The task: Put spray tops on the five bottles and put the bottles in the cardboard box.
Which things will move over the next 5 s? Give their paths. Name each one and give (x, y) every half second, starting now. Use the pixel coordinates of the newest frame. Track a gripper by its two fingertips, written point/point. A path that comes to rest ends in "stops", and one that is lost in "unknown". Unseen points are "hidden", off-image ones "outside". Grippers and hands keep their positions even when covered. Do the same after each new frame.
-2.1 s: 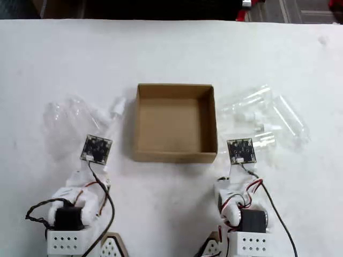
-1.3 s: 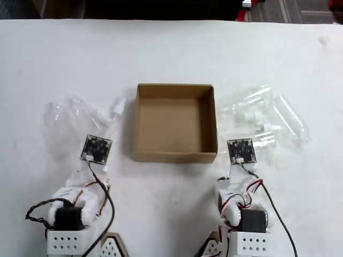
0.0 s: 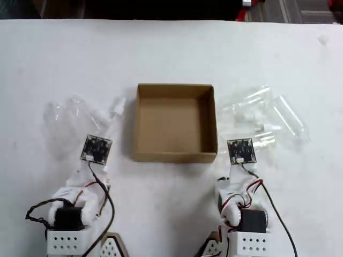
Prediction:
right gripper: (233, 162)/(237, 162) (233, 162)/(237, 162) (233, 162)/(237, 162) (233, 162)/(237, 162) (233, 162)/(237, 162) (233, 162)/(237, 162) (233, 162)/(237, 162) (233, 161)/(237, 161) (233, 158)/(237, 158) (233, 155)/(238, 155) (222, 148)/(233, 146)

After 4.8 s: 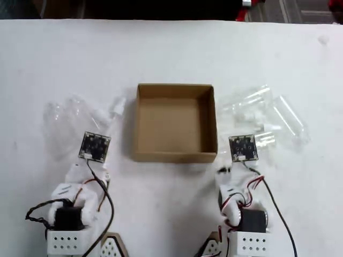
left gripper: (93, 157)/(97, 158) (93, 158)/(97, 159) (93, 159)/(97, 160) (93, 160)/(97, 161) (93, 160)/(97, 161) (93, 162)/(97, 163) (52, 157)/(68, 156) (32, 148)/(41, 147) (29, 140)/(34, 141) (32, 117)/(44, 117) (36, 89)/(56, 89)
right gripper: (233, 154)/(238, 153) (206, 139)/(226, 135) (178, 125)/(214, 118) (179, 130)/(212, 117) (181, 132)/(213, 118) (181, 133)/(213, 120) (181, 133)/(214, 120) (182, 133)/(215, 120) (183, 133)/(215, 120) (186, 132)/(210, 123) (191, 130)/(203, 126)

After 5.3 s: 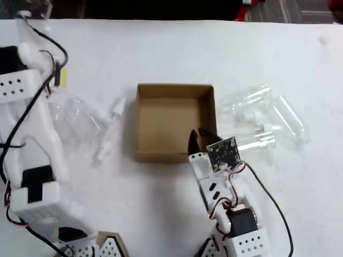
left gripper: (38, 72)/(63, 72) (34, 67)/(61, 64) (26, 69)/(52, 61) (30, 85)/(54, 77) (30, 108)/(53, 99) (34, 108)/(57, 98) (36, 109)/(58, 99) (38, 110)/(59, 100) (39, 111)/(60, 101) (42, 112)/(62, 102) (44, 114)/(63, 104)

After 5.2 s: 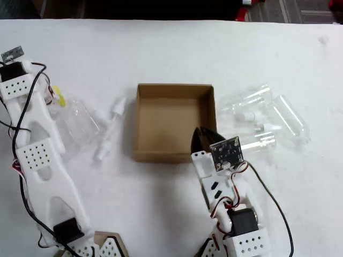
clear plastic bottle: (57, 130) (58, 130) (59, 121) (59, 106) (83, 94) (114, 83) (141, 76) (155, 85) (159, 86) (158, 87) (156, 93)
left gripper: (44, 115)/(64, 105) (45, 114)/(57, 108) (46, 103)/(55, 99) (46, 85)/(57, 81) (75, 72)/(86, 69) (110, 59)/(122, 60) (141, 50)/(153, 53) (155, 59)/(167, 61) (161, 59)/(173, 62) (158, 61)/(169, 64) (155, 66)/(170, 69)
right gripper: (197, 127)/(202, 126) (197, 127)/(202, 126) (197, 127)/(202, 126) (197, 127)/(202, 126) (204, 124)/(209, 124) (213, 120)/(217, 120) (221, 117)/(225, 117) (225, 116)/(229, 116) stops

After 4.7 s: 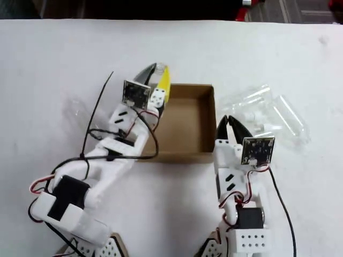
clear plastic bottle: (157, 89) (156, 96) (154, 100) (154, 98) stops
left gripper: (156, 63)/(167, 66) (154, 69)/(171, 71) (151, 71)/(175, 75) (128, 68)/(155, 71) (84, 72)/(115, 70) (75, 101)/(103, 98) (75, 111)/(102, 107) (75, 112)/(102, 108) (76, 115)/(103, 112) (81, 121)/(105, 119) (83, 123)/(107, 121)

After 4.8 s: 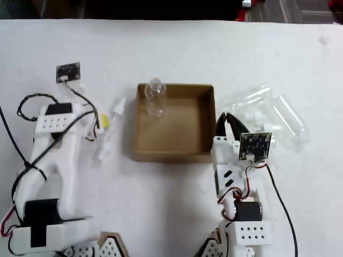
left gripper: (83, 123)/(107, 121) (83, 123)/(107, 121) (83, 123)/(107, 121) (74, 108)/(98, 103) (64, 96)/(88, 88) (61, 100)/(80, 88) (64, 105)/(83, 93) (63, 104)/(78, 96) (64, 105)/(78, 98) (66, 104)/(76, 99) (71, 97)/(81, 92)

